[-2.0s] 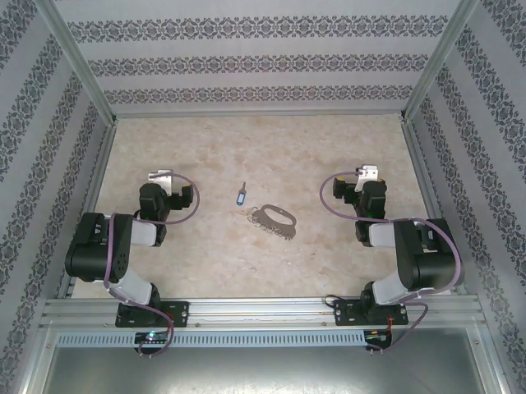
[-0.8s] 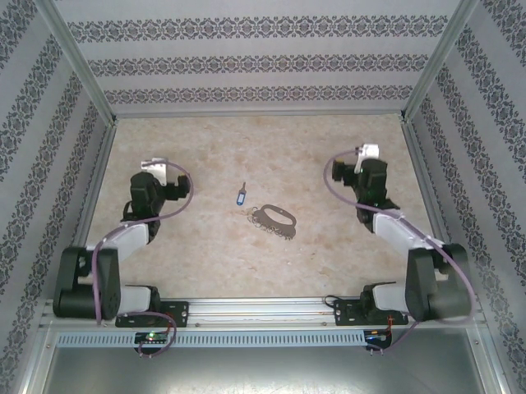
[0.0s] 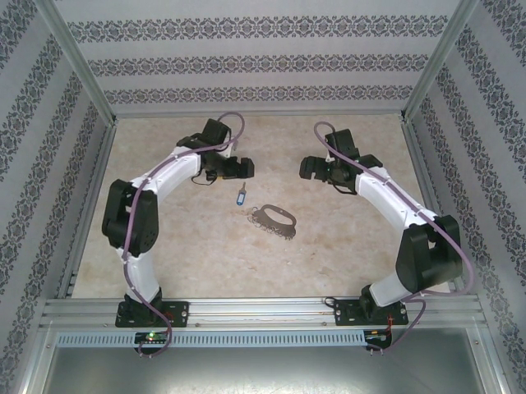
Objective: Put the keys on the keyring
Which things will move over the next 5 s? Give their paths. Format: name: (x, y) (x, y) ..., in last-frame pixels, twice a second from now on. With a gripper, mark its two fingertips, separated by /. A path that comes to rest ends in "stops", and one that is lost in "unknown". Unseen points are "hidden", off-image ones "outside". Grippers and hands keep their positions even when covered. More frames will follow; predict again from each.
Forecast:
metal key holder plate with rings: (273, 222) (273, 222) (273, 222) (273, 222) (273, 222) (273, 222) (274, 219) (276, 215) (280, 209) (290, 194) (295, 182)
robot's left gripper: (224, 176)/(249, 174) (231, 189)/(243, 192) (236, 187)/(243, 190) (237, 193)/(244, 197) (245, 204)/(253, 207) (251, 207)/(256, 209) (252, 210)/(257, 211) (255, 214)/(255, 214) (266, 190)/(266, 190) (283, 170)/(283, 170) (288, 154)/(288, 154)
robot's right gripper: (307, 171)/(334, 176) (308, 188)/(336, 193) (308, 190)/(336, 194) (309, 190)/(337, 194) (308, 196)/(333, 201) (307, 196)/(333, 201) (307, 196)/(333, 201) (306, 196)/(333, 201) (299, 175)/(319, 179) (291, 151)/(299, 151) (290, 160)/(295, 160)

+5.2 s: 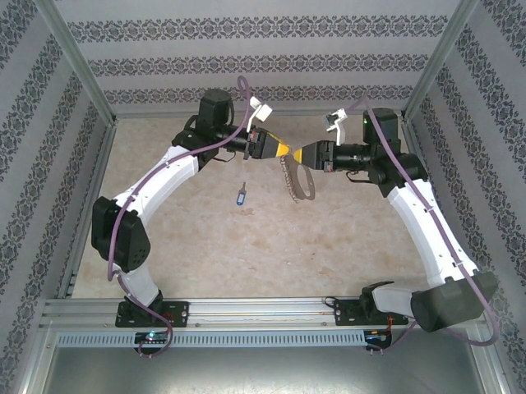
metal key holder plate with rings: (298, 177) (296, 177) (294, 177) (300, 171) (293, 171) (284, 169) (284, 168) (284, 167) (284, 167) (282, 170) (280, 174)
robot's left gripper: (288, 150)/(288, 150) (288, 148)/(288, 148) (288, 145)/(288, 145) (289, 144)/(289, 144) (288, 143)/(288, 143) (287, 141)/(287, 141) (285, 142)/(285, 142) (283, 140)/(283, 140) (264, 129)/(263, 130) (231, 142)/(250, 136) (247, 160)/(253, 158)
robot's right gripper: (294, 156)/(299, 157) (288, 154)/(292, 154) (287, 150)/(290, 152) (290, 143)/(292, 144) (289, 143)/(290, 143) (290, 141)/(290, 141) (289, 143)/(290, 143) (285, 145)/(286, 145) (288, 147)/(289, 147) (289, 154)/(290, 154) (288, 156)/(289, 156)

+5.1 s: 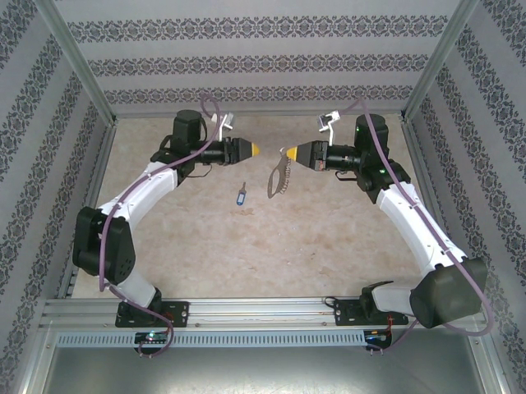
metal key holder plate with rings: (279, 175) (275, 154) (279, 142) (281, 144) (281, 148) (273, 163) (267, 186) (275, 194) (278, 199) (277, 196) (284, 183)
robot's left gripper: (254, 153)/(258, 151) (261, 117)/(260, 116) (268, 112)/(267, 112) (276, 114)/(275, 115) (278, 117)/(278, 117) (275, 139)/(275, 139) (273, 167)/(273, 167) (275, 174)/(275, 174) (276, 176)/(276, 176) (279, 170)/(279, 177) (273, 150)/(276, 156)
robot's right gripper: (288, 154)/(288, 154) (284, 132)/(284, 132) (285, 119)/(285, 119) (283, 118)/(283, 118) (282, 119)/(282, 119) (296, 128)/(301, 126) (282, 153)/(286, 151) (277, 171)/(280, 169) (278, 174)/(278, 173) (288, 170)/(288, 169) (292, 160)/(292, 160)

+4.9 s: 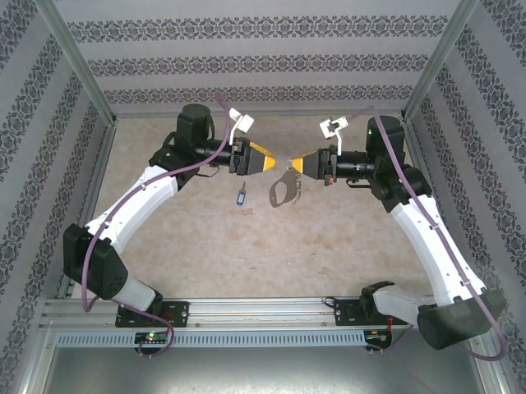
metal key holder plate with rings: (285, 187) (284, 171) (289, 162) (293, 157) (292, 156) (289, 163) (284, 179) (277, 198) (279, 202) stops
robot's left gripper: (271, 157)/(275, 163) (277, 136)/(276, 142) (281, 133)/(281, 138) (288, 135)/(288, 137) (290, 132)/(290, 134) (291, 132)/(291, 132) (287, 146)/(287, 146) (284, 181)/(284, 181) (282, 184)/(282, 184) (282, 185)/(282, 185) (281, 183)/(280, 188)
robot's right gripper: (293, 164)/(293, 163) (294, 141)/(294, 141) (293, 136)/(293, 136) (295, 131)/(295, 131) (294, 130)/(295, 130) (294, 132)/(294, 132) (295, 149)/(300, 146) (289, 170)/(292, 166) (287, 184)/(289, 181) (284, 186)/(285, 185) (289, 174)/(289, 174)

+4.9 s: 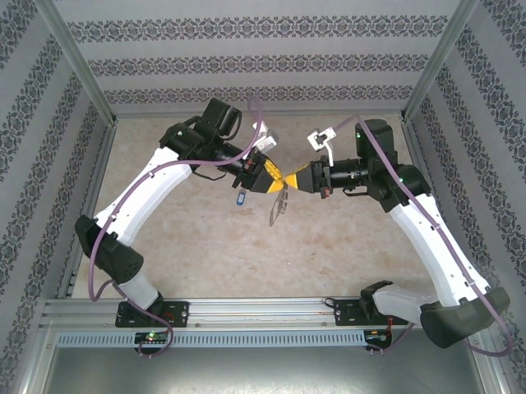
metal key holder plate with rings: (279, 204) (286, 205) (294, 206) (295, 206) (295, 206) (295, 206) (295, 206) stops
robot's left gripper: (283, 183)/(282, 187) (279, 153)/(278, 155) (265, 153)/(269, 156) (256, 153)/(273, 156) (251, 179)/(270, 180) (251, 187)/(268, 186) (249, 187)/(266, 186) (248, 188)/(265, 186) stops
robot's right gripper: (287, 180)/(287, 180) (290, 161)/(290, 160) (306, 170)/(319, 173) (307, 183)/(326, 187) (290, 198)/(303, 197) (282, 196)/(291, 195) (283, 204)/(292, 204) (284, 209)/(292, 208) (285, 208)/(289, 207) (280, 205)/(287, 205) (277, 203)/(284, 202)

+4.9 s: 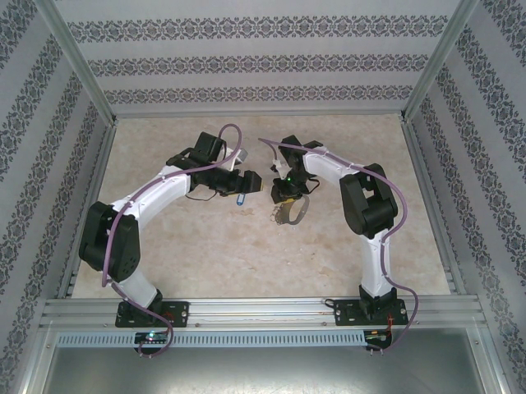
metal key holder plate with rings: (291, 206) (289, 206) (288, 205) (287, 204) (278, 191) (267, 160) (265, 139) (265, 133) (265, 132) (260, 134) (259, 137)
robot's left gripper: (245, 191)/(262, 189) (246, 190)/(262, 188) (246, 191)/(262, 188) (246, 190)/(262, 187) (248, 162)/(254, 161) (253, 128)/(254, 129) (259, 127)/(259, 127) (262, 126)/(263, 127) (260, 127)/(260, 127) (256, 117)/(256, 119) (252, 114)/(253, 117)
robot's right gripper: (277, 203)/(284, 202) (280, 201)/(282, 200) (280, 201)/(284, 200) (281, 199)/(281, 199) (276, 175)/(277, 175) (267, 145)/(268, 144) (265, 119)/(265, 118) stops

